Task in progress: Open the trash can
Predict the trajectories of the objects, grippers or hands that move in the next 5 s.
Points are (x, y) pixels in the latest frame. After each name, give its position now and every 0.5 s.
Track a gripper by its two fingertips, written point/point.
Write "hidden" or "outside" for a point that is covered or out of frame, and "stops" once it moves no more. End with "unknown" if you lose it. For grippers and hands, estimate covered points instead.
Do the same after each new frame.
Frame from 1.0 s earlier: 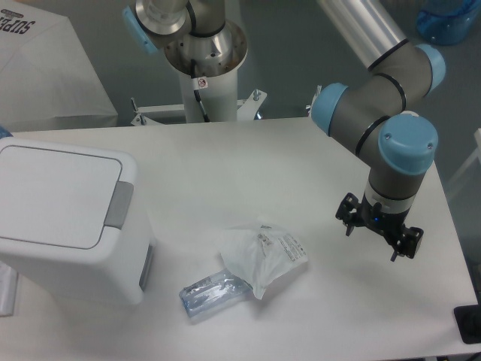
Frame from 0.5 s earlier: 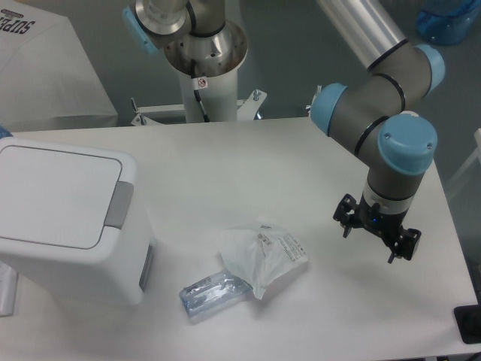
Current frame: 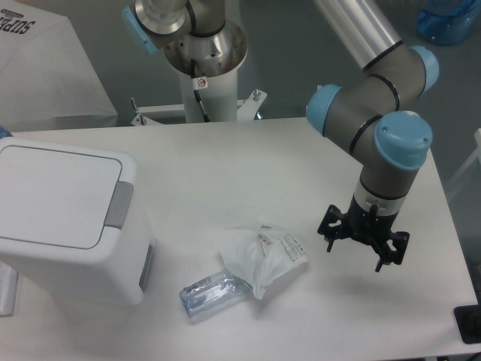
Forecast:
white trash can lid: (56, 196) (56, 196) (56, 196) (56, 196) (56, 196) (56, 196) (19, 170) (5, 162) stops
gripper: (376, 266)/(333, 246) (368, 272)/(317, 264) (300, 263)/(243, 250) (217, 251)/(161, 232) (185, 232)/(131, 211) (178, 229)/(125, 208) (177, 231)/(125, 209) (176, 231)/(123, 208) (274, 240)/(216, 221) (359, 263)/(308, 246) (375, 256)/(335, 230)

